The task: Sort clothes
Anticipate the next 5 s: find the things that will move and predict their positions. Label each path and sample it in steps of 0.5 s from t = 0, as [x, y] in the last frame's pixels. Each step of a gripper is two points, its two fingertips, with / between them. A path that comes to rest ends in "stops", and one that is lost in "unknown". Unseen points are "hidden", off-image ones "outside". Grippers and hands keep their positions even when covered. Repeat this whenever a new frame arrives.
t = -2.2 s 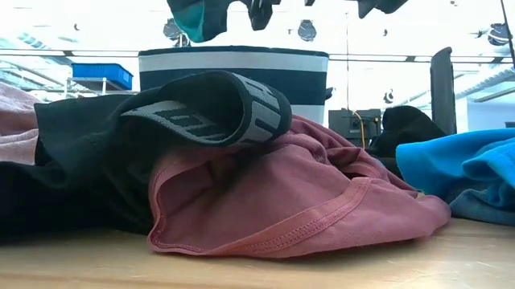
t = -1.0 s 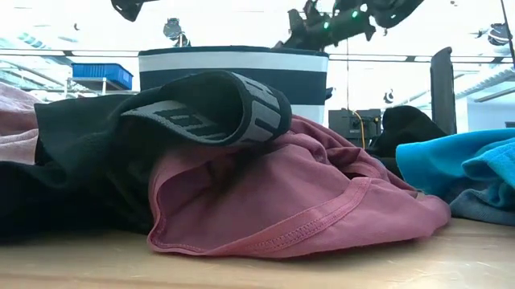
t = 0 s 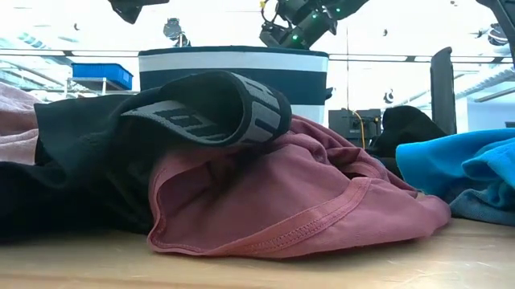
gray sock with blue patch: hidden hidden hidden hidden hidden hidden hidden [11, 146] [78, 110] [144, 73] [211, 37]
robot's left gripper: outside outside outside [159, 8]/outside [96, 105]/[81, 92] outside outside outside [140, 1]/[140, 1] outside [205, 0]/[205, 0]
robot's right gripper: [254, 81]/[255, 81] [257, 71]/[263, 77] [288, 22]/[291, 33] [300, 3]/[293, 21] [321, 55]/[314, 70] [323, 60]/[316, 73] [317, 59]/[311, 71] [310, 49]/[304, 63] outside outside [216, 5]/[221, 21]

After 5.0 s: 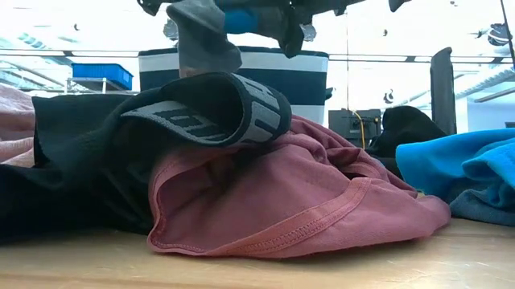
gray sock with blue patch: [211, 37] [206, 39] [241, 24] [270, 13] hidden hidden hidden hidden hidden hidden hidden
robot's left gripper: [205, 0]/[205, 0] [200, 13]/[195, 5] [178, 47]/[174, 37] [188, 51]/[185, 38] stops
robot's right gripper: [216, 5]/[221, 21] [221, 10]/[221, 10] outside outside [266, 56]/[267, 57] [278, 65]/[284, 72] [290, 41]/[294, 49] [340, 7]/[340, 23] outside outside outside

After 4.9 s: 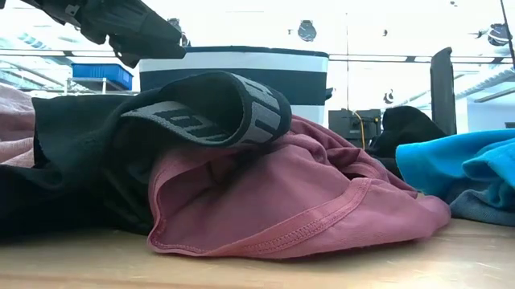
gray sock with blue patch: hidden hidden hidden [307, 13] [282, 34] hidden hidden hidden hidden hidden hidden
robot's left gripper: [187, 54]/[182, 40] [188, 53]/[183, 39] outside [229, 22]/[226, 10] [235, 33]/[230, 20] [236, 35]/[232, 22] [241, 25]/[238, 13] [245, 61]/[242, 53] [239, 78]/[238, 72] [235, 85]/[232, 78] [234, 86]/[231, 80]
robot's right gripper: outside outside outside outside outside [275, 75]/[276, 76] [277, 50]/[283, 57] outside/[298, 17] [279, 47]/[264, 67] [247, 109]/[233, 122] [243, 87]/[243, 87]

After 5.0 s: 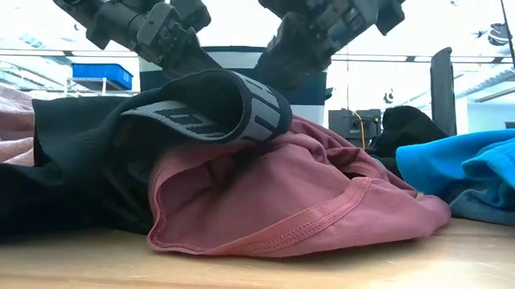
black Puma underwear: [125, 157] [125, 157] [125, 157] [132, 151] [166, 122] [201, 92] [217, 80] [237, 58] [326, 55] [381, 79] [383, 128]
maroon shirt: [291, 193] [291, 193] [291, 193] [291, 191] [289, 182] [287, 173] [289, 171] [291, 161] [289, 173] [287, 180] [287, 180]
robot's left gripper: [234, 86]/[231, 80] [201, 46]/[182, 15] [199, 90]/[182, 72] [210, 146]/[198, 141] [241, 75]/[241, 75] outside outside [216, 6]/outside outside outside outside
robot's right gripper: [243, 87]/[243, 87] [282, 53]/[279, 58] [285, 49]/[280, 59] [289, 52]/[283, 62] [283, 43]/[278, 53] outside [225, 0]/[224, 24] [246, 9]/[246, 9] outside [378, 21]/[378, 21] [380, 122]/[380, 122]

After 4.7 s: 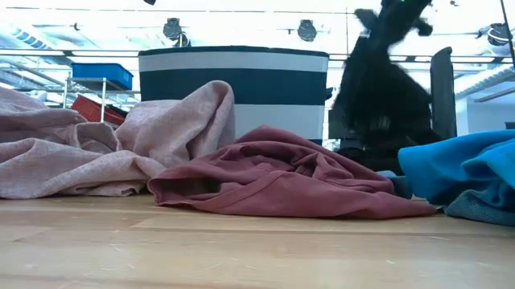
black Puma underwear: [383, 104] [383, 143] [383, 148] stops
light blue sock: [362, 183] [362, 183] [362, 183] [362, 183] [362, 183] [362, 183] [362, 183] [311, 66] [314, 50] [317, 34] [291, 15]
robot's left gripper: outside outside outside [239, 25]/[233, 15] [304, 93]/[307, 96] [310, 168]/[313, 174] [314, 165]/[314, 165] [313, 25]/[314, 25] [308, 21]/[309, 20] [270, 54]/[268, 51] [222, 56]/[220, 53]
robot's right gripper: [365, 57]/[365, 57] [384, 129]/[384, 129] [370, 93]/[380, 96] [369, 39]/[376, 48] outside [390, 5]/[381, 25] [390, 3]/[381, 23] [356, 16]/[355, 29] [318, 45]/[320, 48] [326, 8]/[326, 8] outside

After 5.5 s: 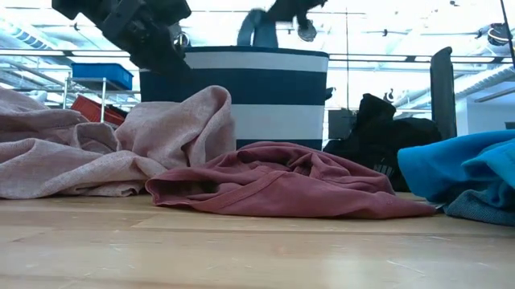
pale pink woven garment: [101, 149] [101, 149] [101, 149] [101, 149] [101, 149] [99, 151] [95, 155] [106, 136] [124, 102] [75, 129] [71, 143]
robot's left gripper: [202, 86]/[200, 84] [198, 88]/[194, 85] [198, 88]/[195, 85] [193, 90]/[187, 88] [202, 84]/[194, 85] [223, 97]/[214, 105] [206, 151]/[190, 160] [205, 99]/[204, 99] outside outside outside
robot's right gripper: [260, 19]/[260, 19] [256, 65]/[257, 65] [259, 67]/[263, 72] [278, 44]/[283, 54] [294, 25]/[295, 34] [310, 15]/[312, 26] [317, 2]/[318, 14] outside/[331, 1] outside/[350, 7] outside/[360, 17] [404, 24]/[397, 50]

